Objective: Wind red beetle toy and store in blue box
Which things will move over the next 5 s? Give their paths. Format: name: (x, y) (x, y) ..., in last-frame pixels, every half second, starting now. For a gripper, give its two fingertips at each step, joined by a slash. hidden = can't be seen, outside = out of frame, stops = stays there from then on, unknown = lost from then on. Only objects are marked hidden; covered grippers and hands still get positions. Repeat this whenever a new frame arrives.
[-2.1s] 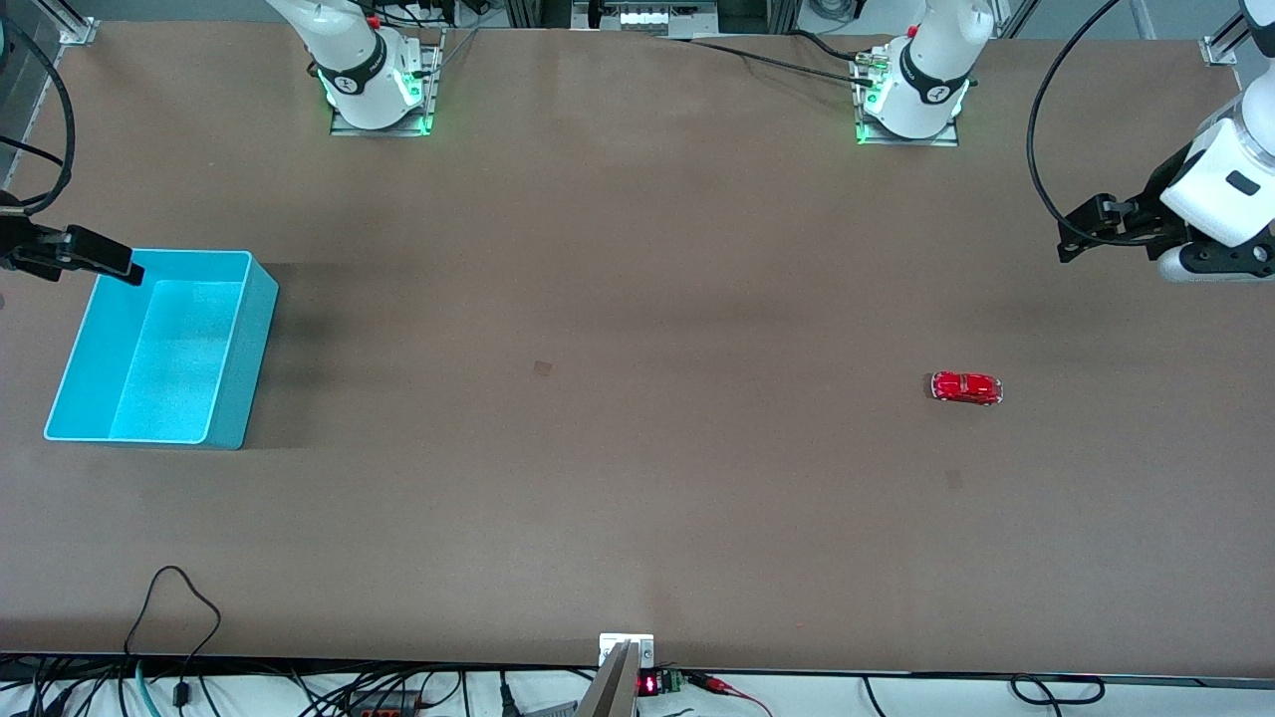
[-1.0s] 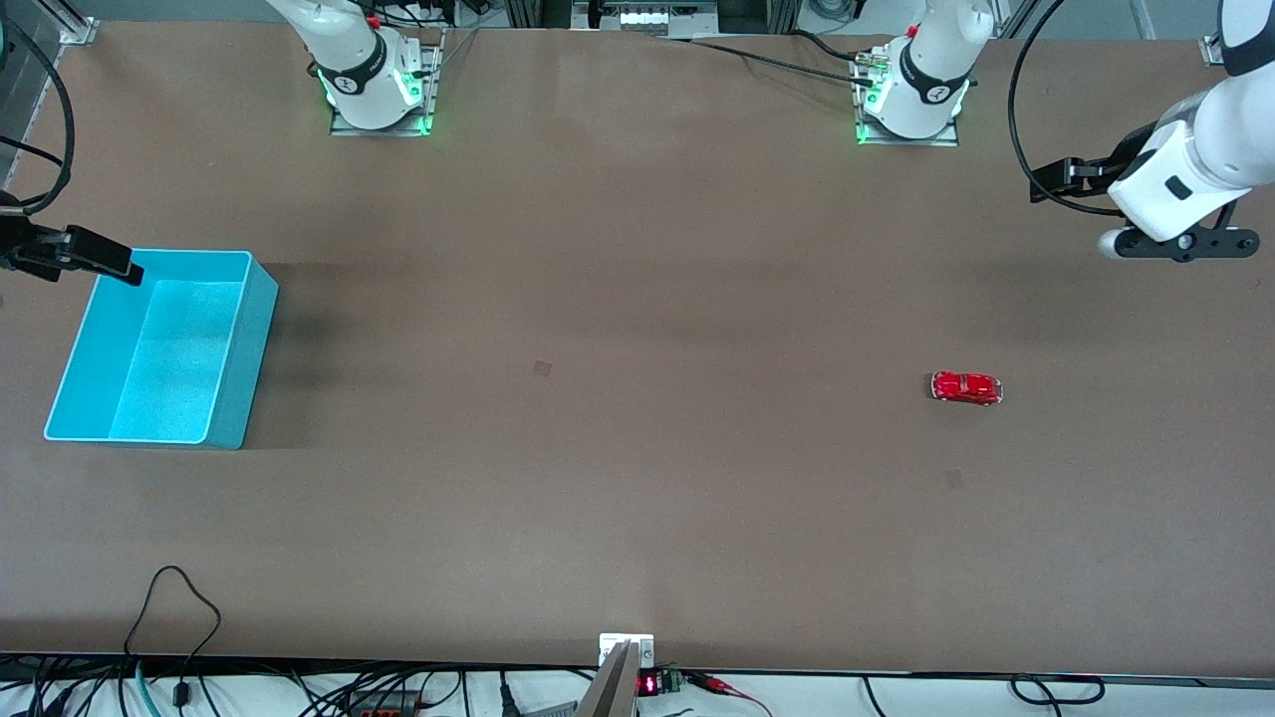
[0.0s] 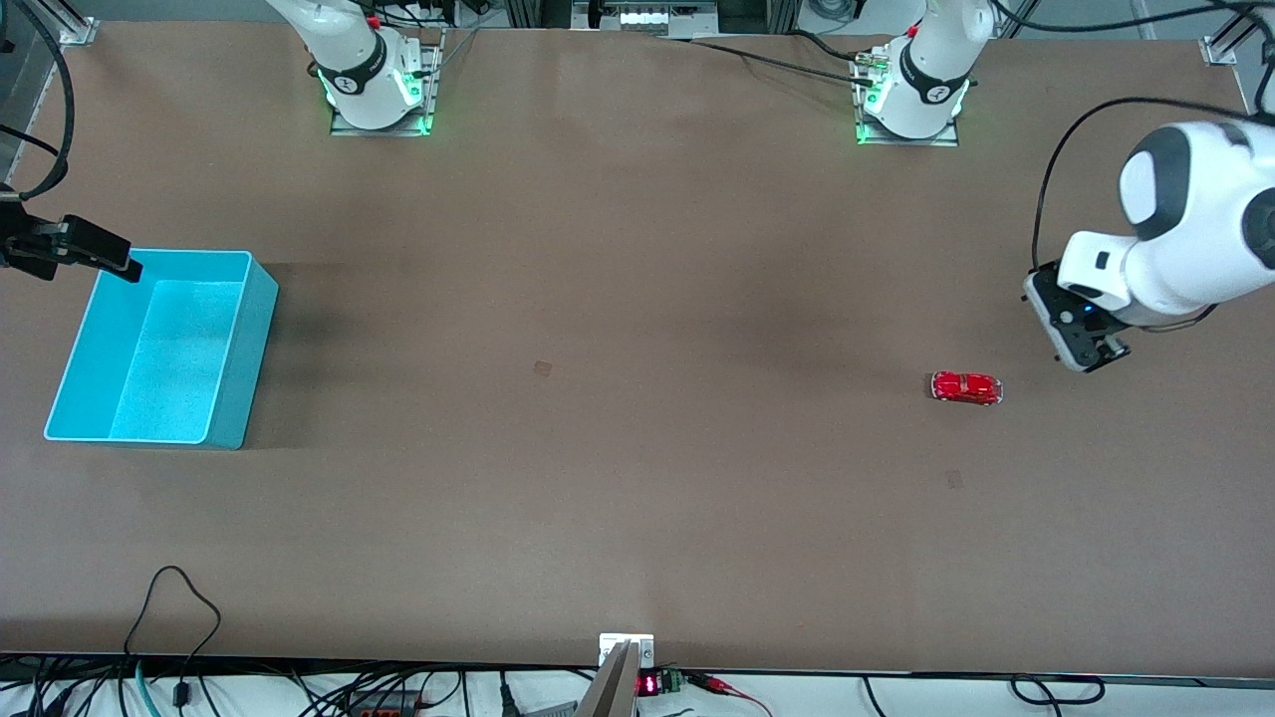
red beetle toy car: (966, 388) (966, 388) (966, 388) (966, 388) (966, 388) (1003, 386) (1032, 384) (974, 382) (780, 379) (555, 375) (390, 371)
robot's left gripper: (1030, 297)/(1062, 351) (1000, 353)/(1009, 406) (984, 368)/(986, 404) (975, 373)/(976, 396) (975, 373)/(976, 396) (1020, 370)/(1022, 393) (1049, 370)/(1052, 393) (1066, 357)/(1072, 408) (1071, 329)/(1086, 385) (1062, 303)/(1076, 364) (1041, 275)/(1061, 339)

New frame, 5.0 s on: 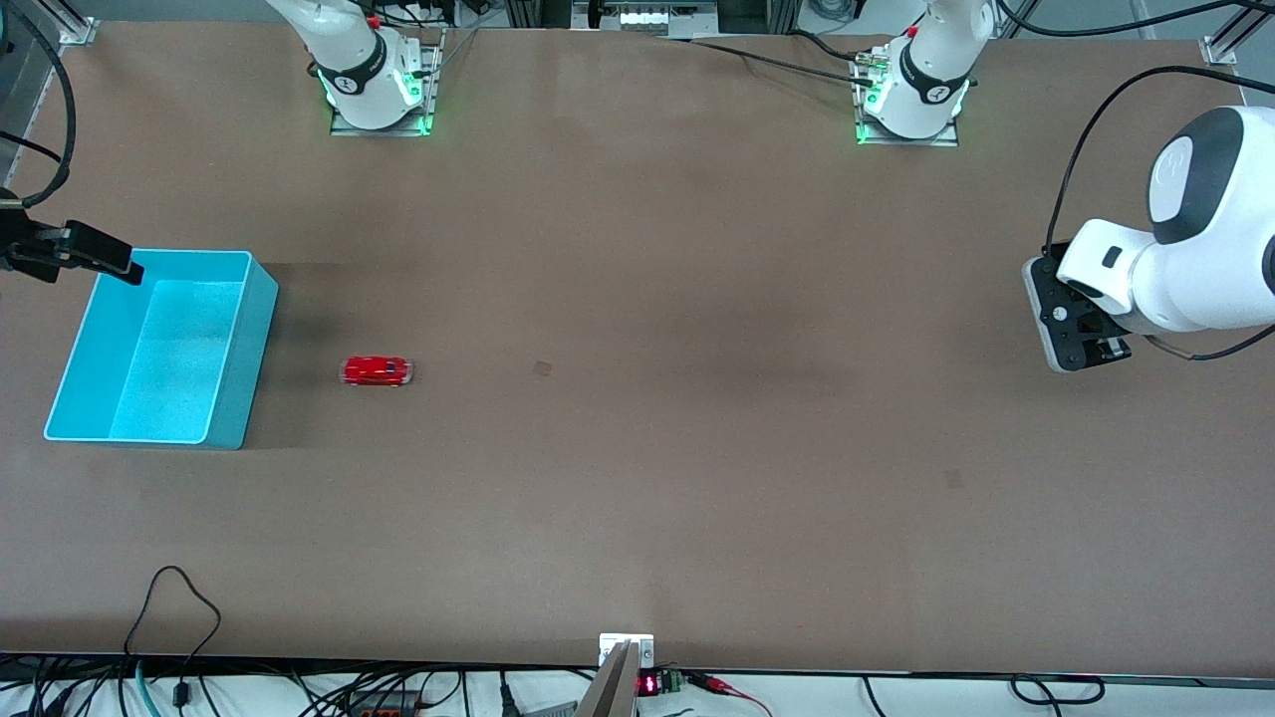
red beetle toy car: (377, 370) (299, 370) stops
robot's left gripper: (1040, 275)/(1060, 339) (1044, 261)/(1080, 322) (1062, 257)/(1125, 303) (1073, 243)/(1154, 269) (1059, 252)/(1143, 259) (1050, 255)/(1131, 256) stops
robot's right gripper: (60, 275)/(136, 277) (73, 270)/(148, 271) (144, 279)/(214, 275) (206, 295)/(267, 283) (229, 332)/(277, 292) (247, 350)/(279, 301) (265, 368)/(284, 317) (267, 383)/(280, 333) (277, 388)/(289, 339) (291, 390)/(300, 352) (289, 389)/(297, 366)

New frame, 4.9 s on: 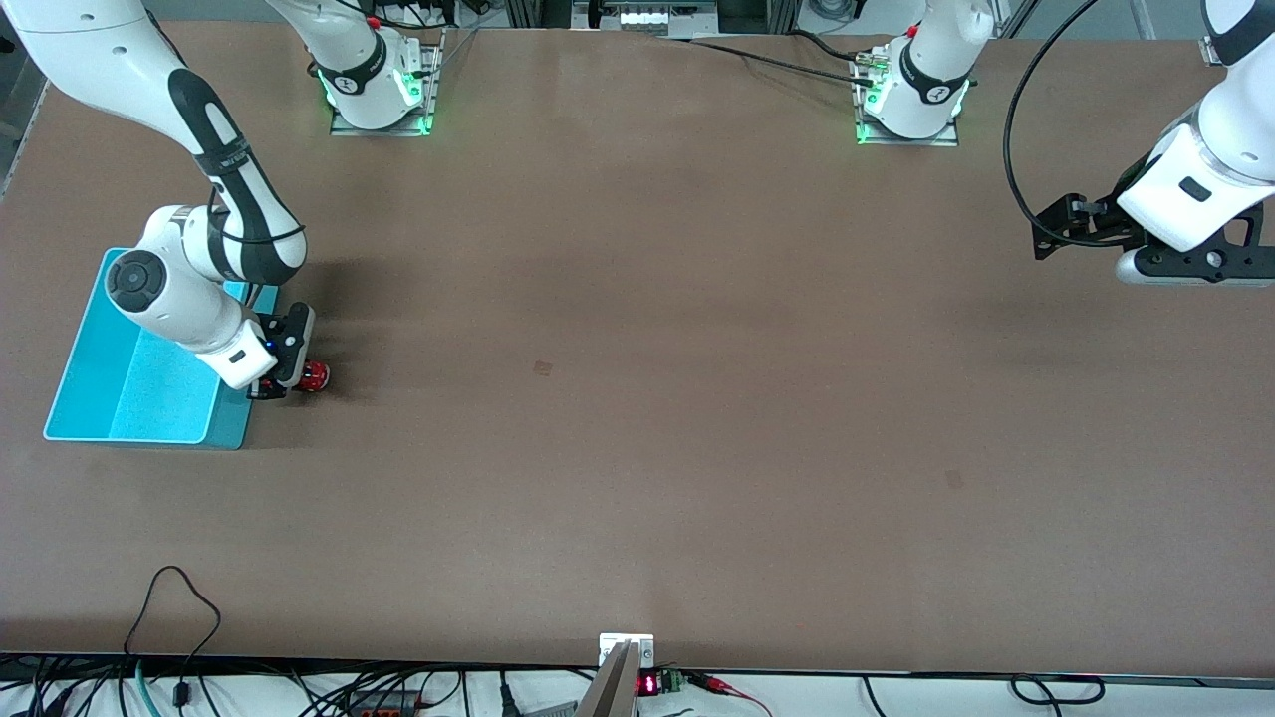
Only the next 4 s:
red beetle toy car: (295, 372) (271, 366) (186, 352) (179, 337) (194, 322) (203, 320) stops
robot's right gripper: (294, 387)/(300, 364) (264, 378)/(282, 356) (161, 354)/(190, 344) (159, 333)/(186, 334) (179, 325)/(205, 326) (194, 327)/(219, 328) (173, 331)/(223, 333) (106, 328)/(170, 328) (45, 257)/(126, 251)

